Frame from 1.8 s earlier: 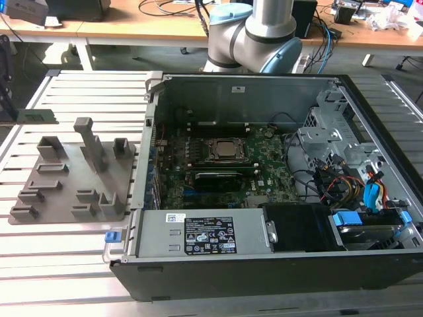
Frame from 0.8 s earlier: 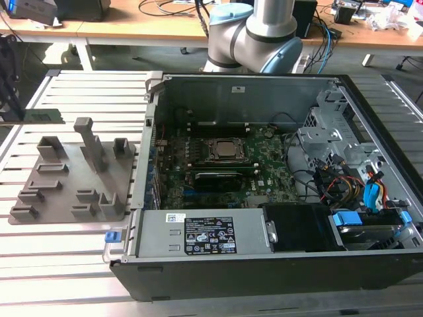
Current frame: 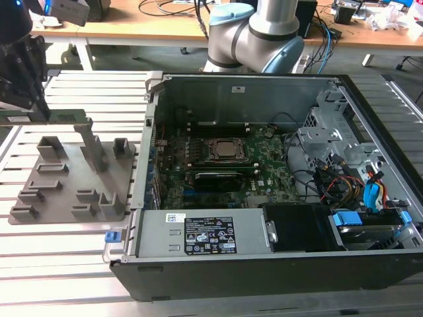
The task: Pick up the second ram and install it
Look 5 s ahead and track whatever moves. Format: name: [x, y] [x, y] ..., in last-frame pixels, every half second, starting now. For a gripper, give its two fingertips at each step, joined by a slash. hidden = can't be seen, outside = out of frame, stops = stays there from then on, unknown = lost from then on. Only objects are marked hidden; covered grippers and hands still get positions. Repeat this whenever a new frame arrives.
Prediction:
green RAM stick: [37, 117] [50, 117] [63, 117] [85, 117] [103, 117] [122, 117] [140, 116] [159, 116] [177, 114] [195, 110] [213, 107]
gripper: [23, 125]/[22, 127] [38, 125]/[37, 127] [54, 125]/[53, 127] [70, 125]/[69, 127] [91, 125]/[90, 126] [110, 124]/[110, 126] [128, 124]/[128, 125] [144, 123]/[144, 125] [169, 122]/[169, 124] [184, 121]/[184, 123] [206, 115]/[207, 117]

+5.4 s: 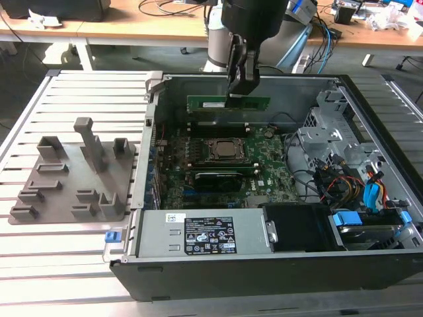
green RAM stick: [228, 104] [238, 104] [240, 107] [241, 112] [241, 113] [240, 114] [240, 116] [239, 118] [239, 121] [239, 124] [238, 126]
gripper: [219, 110]/[219, 111] [230, 110]/[230, 111] [232, 113]/[232, 115] [232, 118]/[232, 120] [232, 119]/[232, 121] [232, 119]/[232, 121] [232, 121]/[232, 122] [231, 125]/[231, 126] [231, 127]/[231, 128] [230, 129]/[230, 131] [230, 131]/[230, 133]

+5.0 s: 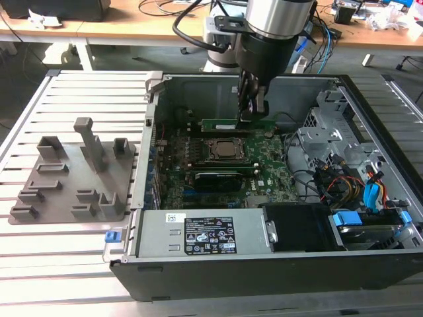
green RAM stick: [238, 126] [237, 129] [237, 132] [237, 135] [237, 137] [237, 139] [236, 141] stops
gripper: [230, 131]/[230, 133] [229, 134]/[230, 136] [229, 137]/[229, 139] [229, 140]/[229, 141] [228, 142]/[228, 143] [228, 144]/[228, 146] [228, 145]/[228, 147] stops

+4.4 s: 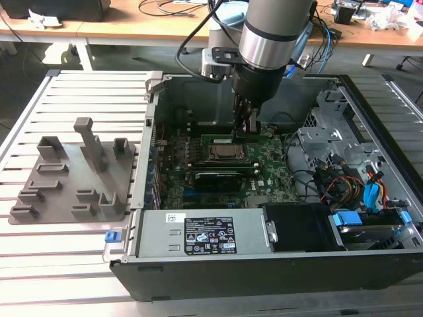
green RAM stick: [235, 141] [234, 143] [233, 145] [232, 149] [231, 152] [230, 153] [230, 155] [229, 157] [228, 160] stops
gripper: [227, 145]/[227, 146] [226, 147]/[227, 148] [226, 149]/[226, 151] [223, 153]/[223, 155] [223, 156]/[223, 157] [222, 158]/[222, 159] [222, 159]/[222, 161] [222, 161]/[222, 162] [221, 164]/[222, 165] [218, 164]/[218, 166] [218, 165]/[218, 166]

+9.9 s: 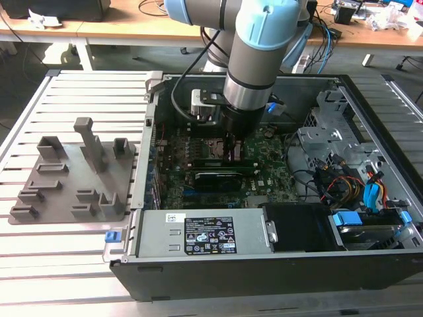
gripper: [217, 168]/[217, 169] [217, 167]/[217, 171] [217, 162]/[218, 167] [218, 158]/[218, 158] [221, 158]/[221, 158] [222, 158]/[222, 158] [230, 161]/[230, 161] [242, 163]/[242, 163] [241, 166]/[241, 166] [238, 164]/[238, 164] [224, 164]/[224, 164]

